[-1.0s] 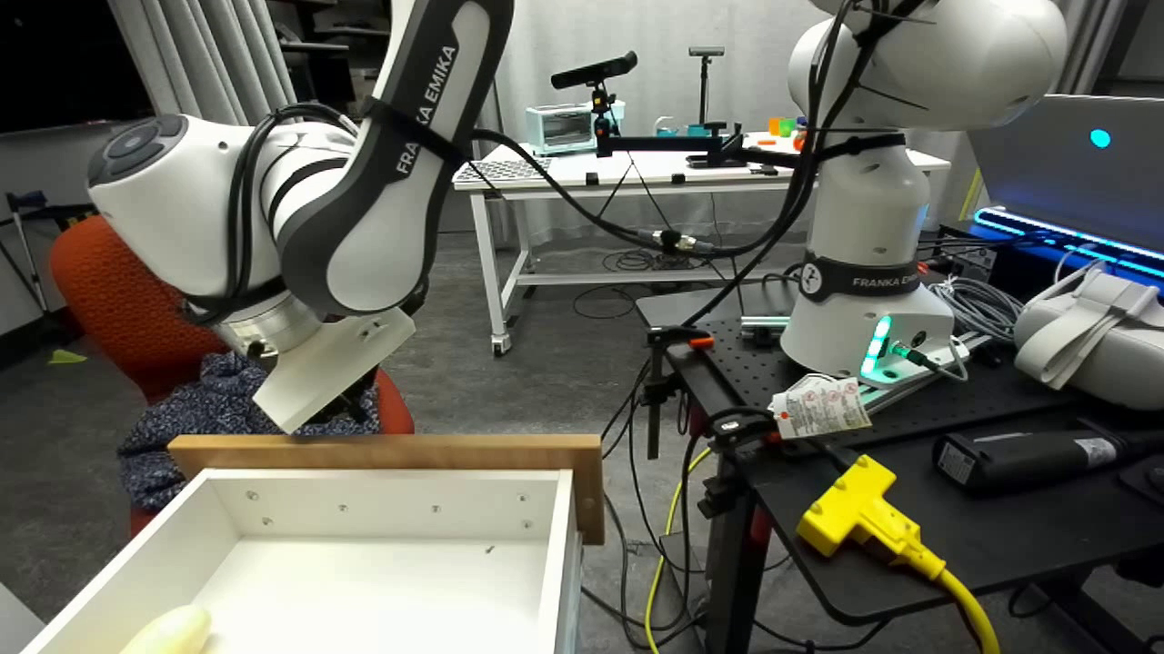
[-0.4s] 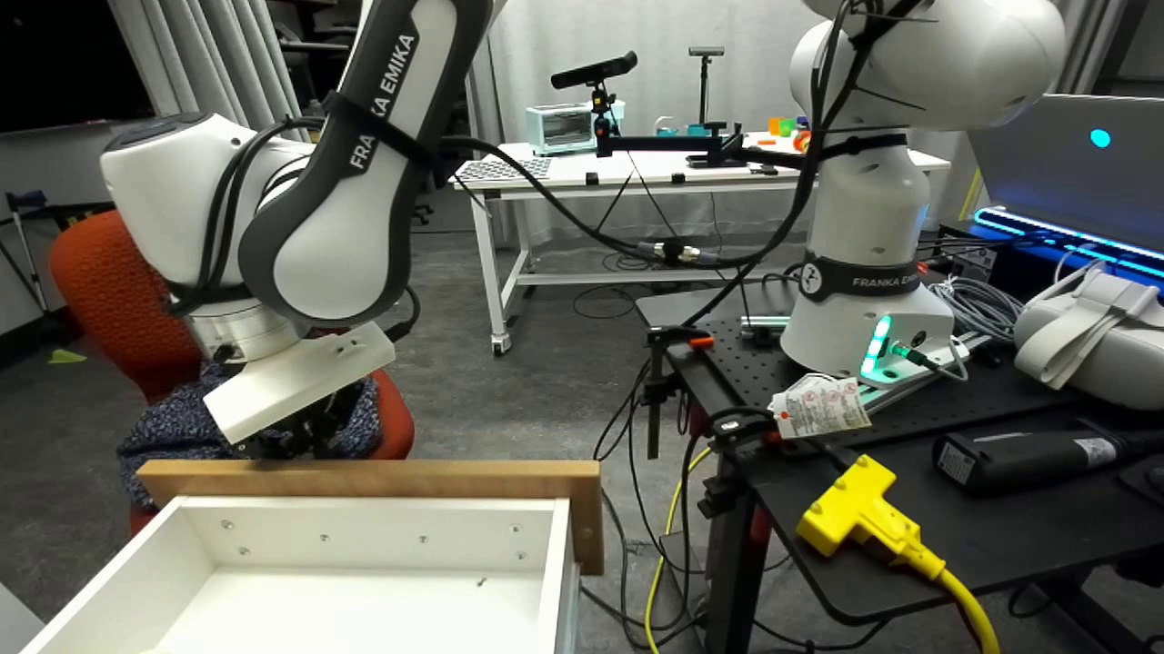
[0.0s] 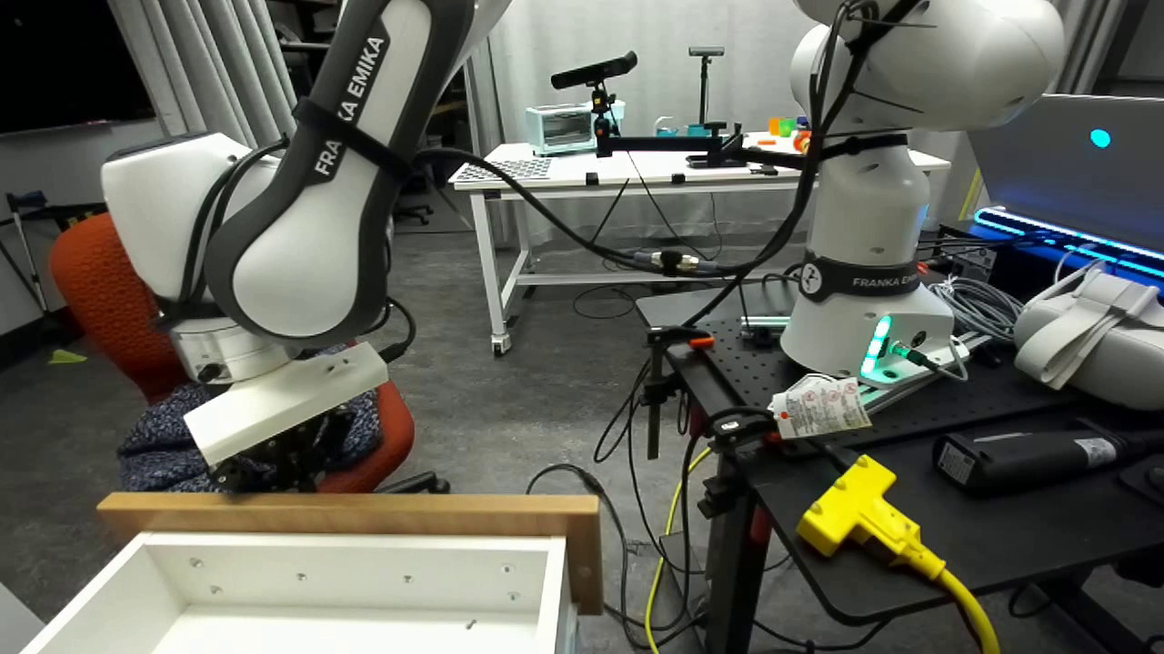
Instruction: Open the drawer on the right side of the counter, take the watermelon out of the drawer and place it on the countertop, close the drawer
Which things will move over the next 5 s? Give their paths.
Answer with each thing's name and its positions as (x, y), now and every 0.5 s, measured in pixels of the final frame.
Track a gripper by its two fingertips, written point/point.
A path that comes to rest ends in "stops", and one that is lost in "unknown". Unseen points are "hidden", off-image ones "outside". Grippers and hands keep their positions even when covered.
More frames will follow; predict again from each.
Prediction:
white drawer with wooden front: (320, 603) (308, 628) (236, 650) hidden hidden hidden hidden hidden hidden hidden hidden
gripper: (312, 501)/(311, 502) (258, 559)/(257, 560) (187, 645)/(186, 646) outside outside outside (51, 624)/(49, 626) (87, 491)/(86, 492) (120, 348)/(100, 382) (130, 253)/(82, 321) (117, 229)/(46, 285)

